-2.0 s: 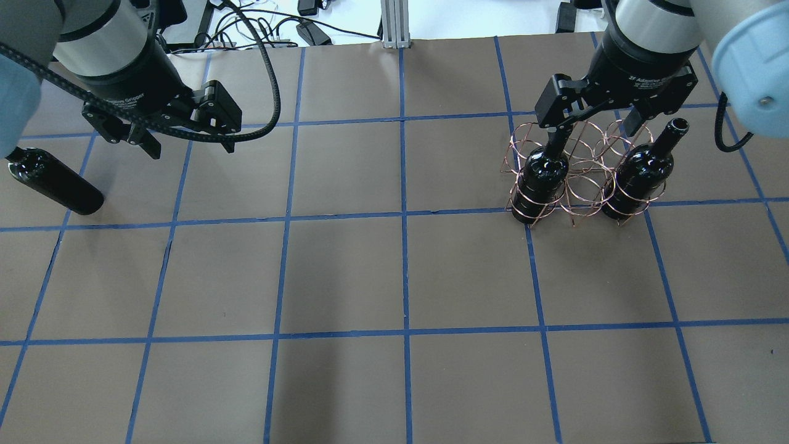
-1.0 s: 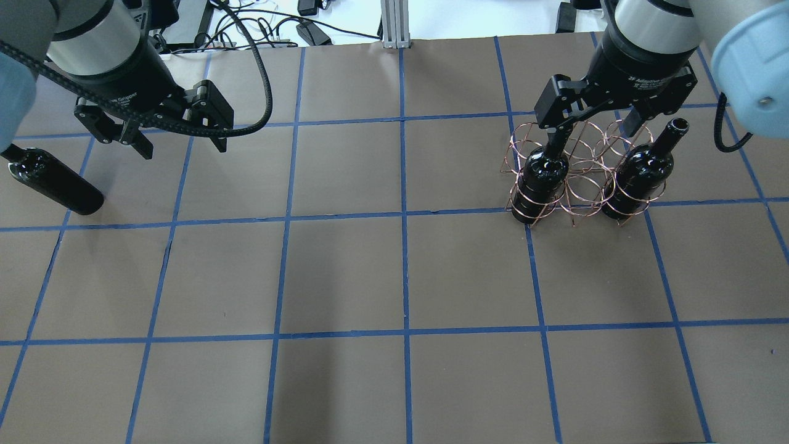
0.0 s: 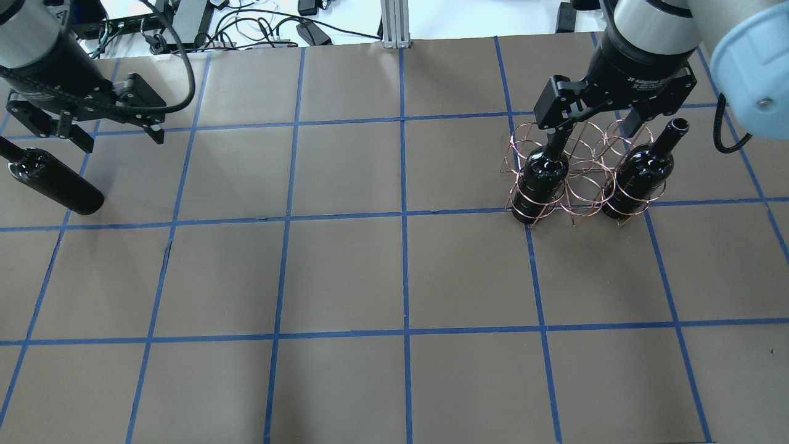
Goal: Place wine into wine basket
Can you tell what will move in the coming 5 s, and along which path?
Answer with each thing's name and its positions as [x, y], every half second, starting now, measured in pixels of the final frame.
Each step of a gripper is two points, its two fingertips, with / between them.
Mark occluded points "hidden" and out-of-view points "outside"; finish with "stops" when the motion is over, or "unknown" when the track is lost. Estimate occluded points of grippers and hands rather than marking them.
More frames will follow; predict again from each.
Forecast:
dark wine bottle: [54, 180] [54, 180] [54, 180] [54, 180] [54, 180] [54, 180] [53, 179] [51, 171] [74, 158] [184, 174] [236, 231]
robot's left gripper: [93, 147]/[158, 139] outside/[51, 125] outside outside outside/[16, 145] outside/[14, 150] outside/[8, 150] outside/[7, 138] [58, 122]/[76, 122] [159, 153]/[178, 152] [224, 213]/[243, 212]

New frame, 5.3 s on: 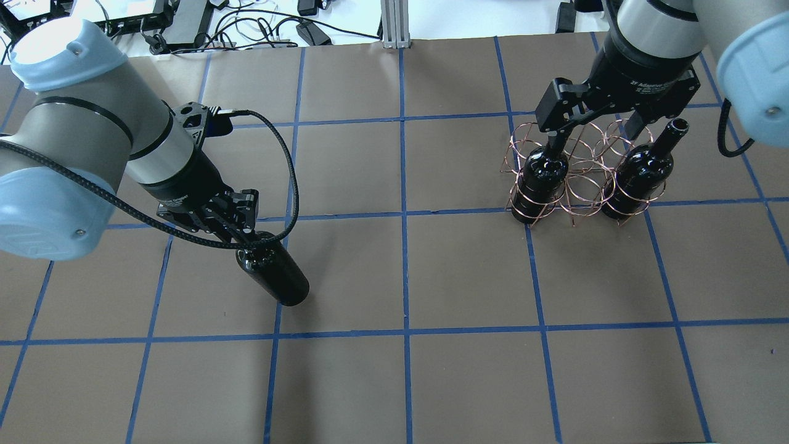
dark wine bottle: [270, 268] [280, 283] [281, 290] [282, 302] [281, 297] [282, 298] [282, 300] [282, 300] [282, 300] [282, 300] hidden
robot's left gripper: [232, 239]/[251, 237] [243, 254]/[262, 254] [245, 260]/[264, 260] [224, 242]/[272, 238] [170, 190]/[233, 183] [84, 149]/[150, 134] [13, 154]/[78, 131] [3, 159]/[68, 136] [8, 162]/[72, 140] [11, 162]/[74, 140] [16, 165]/[79, 143]
robot's right gripper: [558, 141]/[629, 134] [557, 143]/[628, 136] [557, 147]/[628, 140] [558, 147]/[628, 141] [548, 148]/[619, 142] [466, 181]/[538, 181] [351, 222]/[420, 228] [258, 251]/[325, 266] [228, 265]/[289, 280] [240, 278]/[297, 288] [243, 279]/[296, 287]

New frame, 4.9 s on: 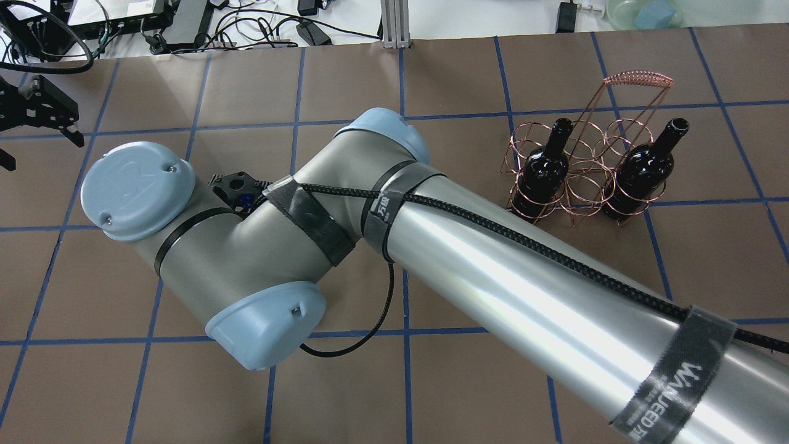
dark wine bottle: hidden hidden hidden hidden hidden hidden [451, 215] [584, 178] [630, 158] [620, 138] [622, 140]
robot's left gripper: [15, 165]/[78, 143] [16, 165]/[79, 144] [16, 166]/[79, 144] [16, 166]/[79, 144] [12, 167]/[77, 145] [24, 162]/[89, 142] [72, 148]/[137, 135] [125, 144]/[191, 138] [151, 153]/[218, 150] [169, 158]/[233, 156] [170, 169]/[234, 167]
robot's right gripper: [243, 279]/[297, 288] [246, 279]/[293, 287] [257, 281]/[283, 286] [259, 280]/[278, 284] [261, 269]/[281, 273] [316, 233]/[338, 235] [454, 177]/[480, 175] [598, 138]/[626, 132] [665, 109]/[692, 102] [643, 97]/[668, 91] [646, 101]/[670, 96]

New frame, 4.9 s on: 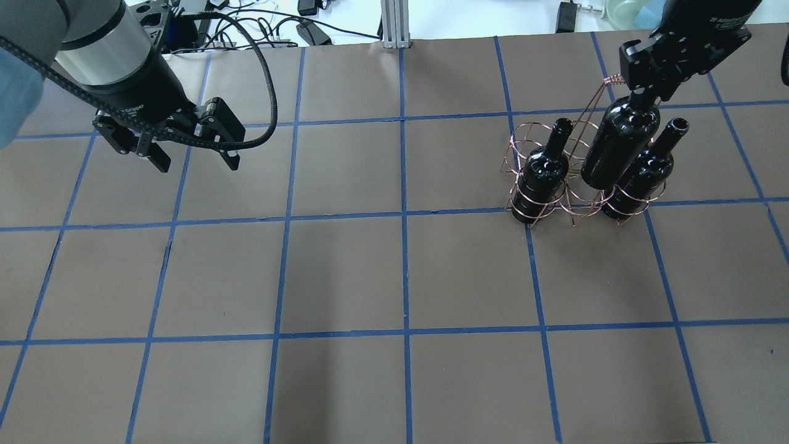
dark wine bottle: [621, 139] [623, 144] [613, 145] [611, 146] [609, 147] [604, 155] [597, 168] [592, 178] stops
robot's right gripper: [643, 99]/[667, 94] [644, 104]/[666, 100] [636, 103]/[658, 100] [635, 104]/[657, 101] [632, 108]/[654, 104] [625, 119]/[646, 116] [615, 129]/[635, 126] [610, 142]/[629, 139] [605, 137]/[652, 131] [600, 110]/[672, 104] [524, 134]/[604, 132]

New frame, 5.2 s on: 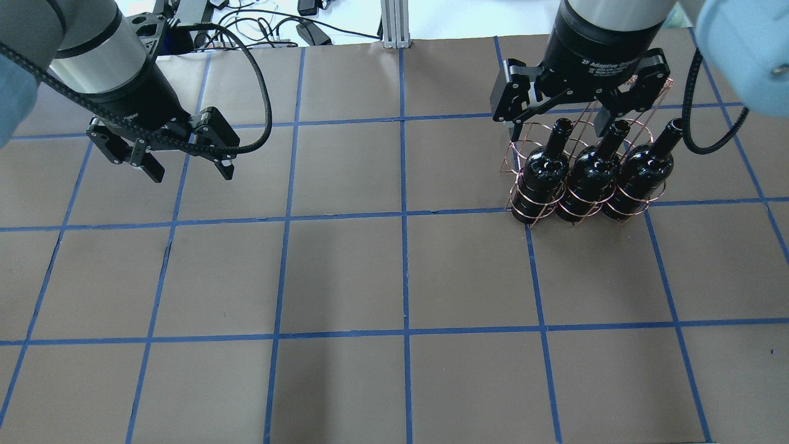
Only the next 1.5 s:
robot's right gripper: [518, 134]/[597, 130] [539, 108]/[617, 107] [547, 97]/[624, 95] [548, 100]/[624, 96]

